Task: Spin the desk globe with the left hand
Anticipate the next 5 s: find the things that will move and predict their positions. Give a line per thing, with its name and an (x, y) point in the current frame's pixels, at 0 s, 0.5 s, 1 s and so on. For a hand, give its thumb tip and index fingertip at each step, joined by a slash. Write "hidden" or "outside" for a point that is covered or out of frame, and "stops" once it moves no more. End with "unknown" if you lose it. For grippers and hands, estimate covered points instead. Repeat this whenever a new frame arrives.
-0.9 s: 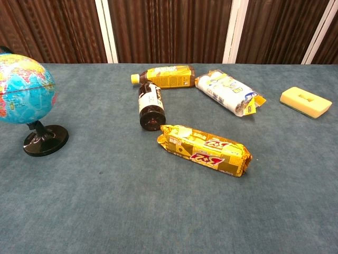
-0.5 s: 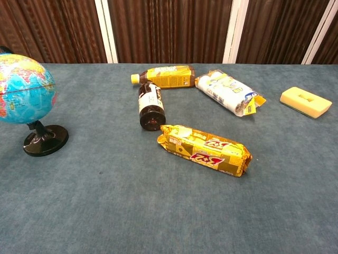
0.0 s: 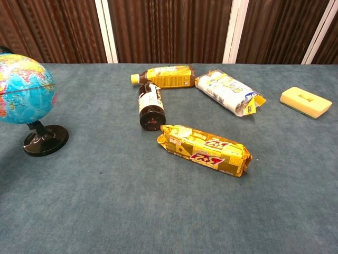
left robot hand: outside (15, 84)/(0, 29) (16, 84)/(0, 29) (7, 84)/(0, 30) outside outside outside outside outside outside (36, 73)/(19, 15)

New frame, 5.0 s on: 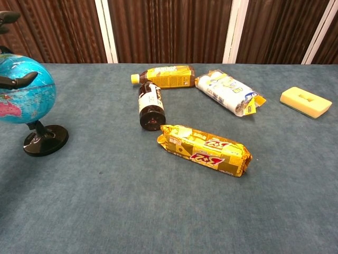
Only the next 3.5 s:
blue desk globe on black stand: (26, 97) (25, 97) (21, 95) (23, 90) (28, 90) (33, 90) (36, 91) (29, 95)
left robot hand: (37, 73)/(20, 15) (26, 74)/(7, 17) (11, 72)/(0, 17) outside outside outside outside outside

